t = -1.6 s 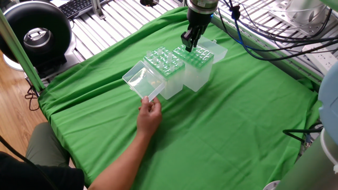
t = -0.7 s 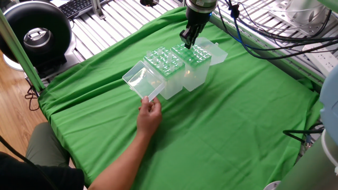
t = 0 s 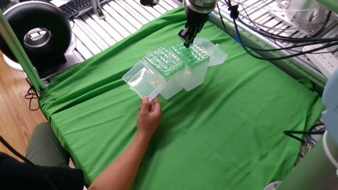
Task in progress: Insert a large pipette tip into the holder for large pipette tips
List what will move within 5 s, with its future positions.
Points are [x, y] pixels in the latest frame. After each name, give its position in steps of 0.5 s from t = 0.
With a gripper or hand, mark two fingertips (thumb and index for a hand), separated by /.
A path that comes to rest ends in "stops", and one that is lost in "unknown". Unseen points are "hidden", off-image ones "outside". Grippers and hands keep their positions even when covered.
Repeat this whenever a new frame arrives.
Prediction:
large clear pipette tip: [186, 60] [188, 57] [189, 54] [191, 49] [194, 39] [194, 29] [185, 24] [172, 24] [164, 25] [162, 27] [161, 30]
gripper: [185, 47]/[188, 44] [185, 45]/[188, 43] [186, 41]/[189, 39] [188, 35]/[190, 33] [190, 26]/[192, 24] [191, 15]/[193, 13] [183, 8]/[185, 6] [168, 7]/[170, 5] [159, 8]/[162, 6] [157, 9]/[159, 7] [156, 12]/[158, 10]

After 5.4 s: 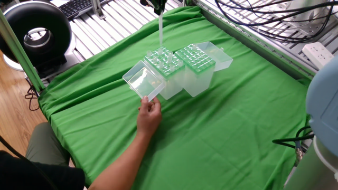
large clear pipette tip: [161, 32] [163, 33] [166, 34] [166, 35] [165, 40] [165, 51] [165, 62] stops
gripper: [156, 15]/[159, 13] [159, 17]/[161, 15] [161, 17]/[163, 16] [161, 19]/[163, 18] [161, 20]/[163, 19] [159, 26]/[165, 20] [164, 29]/[170, 24] [178, 34]/[182, 29] [188, 42]/[191, 36] [193, 46]/[196, 40] [193, 49]/[196, 43]

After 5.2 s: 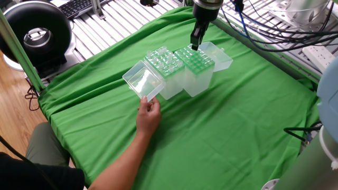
large clear pipette tip: [192, 61] [192, 61] [192, 61] [192, 61] [193, 58] [194, 55] [195, 50] [195, 38] [192, 28] [180, 29] [168, 30]
human hand: [144, 97]/[155, 97] [144, 97]/[155, 97] [144, 97]/[155, 97] [144, 97]/[155, 97] [144, 97]/[155, 97] [144, 97]/[155, 97] [144, 97]/[155, 97] [144, 97]/[155, 97] [144, 97]/[155, 97] [134, 89]/[144, 92] [123, 82]/[133, 88]
gripper: [192, 50]/[196, 44] [191, 51]/[195, 45] [190, 50]/[194, 44] [190, 50]/[193, 45] [190, 48]/[193, 45] [192, 44]/[194, 41] [192, 35]/[194, 32] [191, 23]/[193, 20] [187, 13]/[189, 10] [176, 10]/[178, 7] [164, 12]/[167, 9]

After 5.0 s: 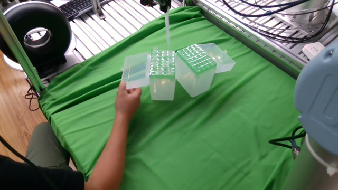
large clear pipette tip: [168, 30] [165, 30] [161, 30] [159, 28] [157, 30] [154, 33] [153, 35] [152, 36] [152, 37] [152, 37] [153, 50]
human hand: [123, 82]/[133, 88] [121, 80]/[131, 86] [120, 78]/[130, 84] [120, 80]/[131, 85] [126, 86]/[137, 89] [137, 93]/[149, 92] [139, 94]/[151, 93] [139, 94]/[151, 93] [140, 94]/[152, 93] stops
gripper: [163, 12]/[166, 10] [158, 13]/[161, 11] [155, 12]/[158, 9] [153, 12]/[156, 10] [151, 14]/[153, 12] [149, 16]/[151, 14] [147, 18]/[150, 16] [147, 20]/[149, 17] [147, 21]/[150, 18] [147, 22]/[149, 20] [143, 29]/[150, 23]

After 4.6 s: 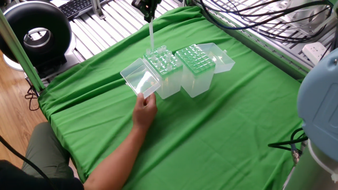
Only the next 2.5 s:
large clear pipette tip: [165, 61] [165, 61] [156, 66] [135, 78] [114, 90] [106, 94]
large clear pipette tip: [152, 37] [153, 53] [145, 68] [123, 82] [101, 95] [92, 100]
clear tip box with green rack and many tips: [154, 74] [154, 74] [146, 79] [125, 93] [104, 106] [96, 111]
human hand: [140, 94]/[153, 93] [142, 92]/[154, 93] [134, 97]/[147, 99] [114, 113]/[128, 113] [93, 129]/[108, 127] [85, 136]/[101, 133]
gripper: [147, 22]/[149, 20] [143, 29]/[150, 23] [153, 31]/[156, 28] [172, 24]/[173, 23] [185, 24]/[186, 24] [188, 30]/[188, 30]

